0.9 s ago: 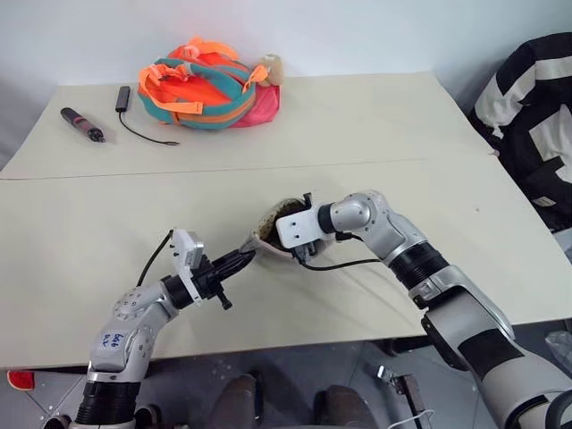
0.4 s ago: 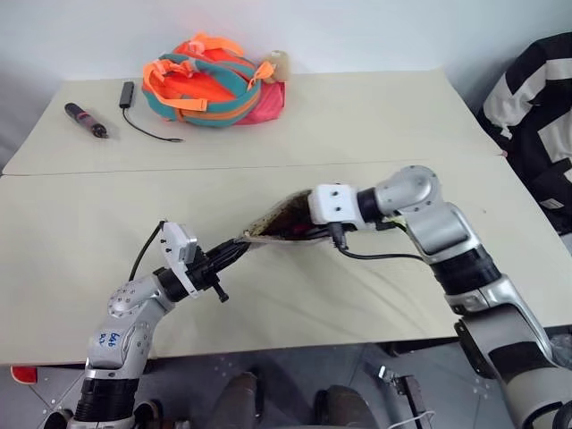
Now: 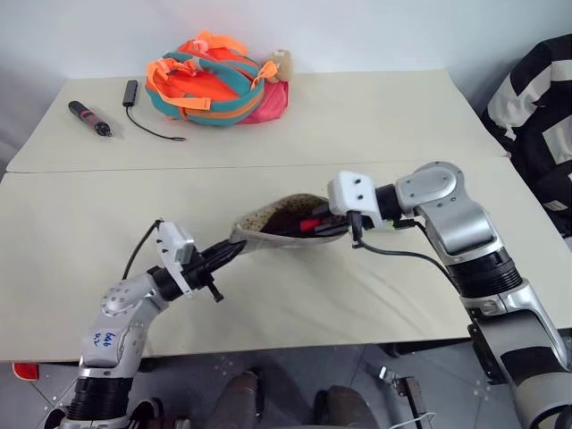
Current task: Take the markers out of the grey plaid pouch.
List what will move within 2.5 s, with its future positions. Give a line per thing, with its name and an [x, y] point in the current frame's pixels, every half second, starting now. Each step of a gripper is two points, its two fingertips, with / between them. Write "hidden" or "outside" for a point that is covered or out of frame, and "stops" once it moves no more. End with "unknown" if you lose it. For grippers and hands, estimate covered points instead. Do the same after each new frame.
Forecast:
grey plaid pouch: [288, 223] [240, 204] [229, 184] [224, 203] [232, 208] [238, 209]
black marker with red cap: [293, 228] [303, 185] [326, 188] [329, 195] [328, 204] [328, 209]
left gripper: [241, 238]/[248, 241] [196, 221]/[201, 224] [188, 200]/[191, 203] [186, 215]/[201, 238] [158, 234]/[186, 255] [139, 250]/[173, 266]
right gripper: [312, 216]/[314, 231] [323, 179]/[322, 194] [344, 186]/[341, 197] [349, 184]/[337, 209] [341, 204]/[327, 229] [344, 225]/[331, 249]

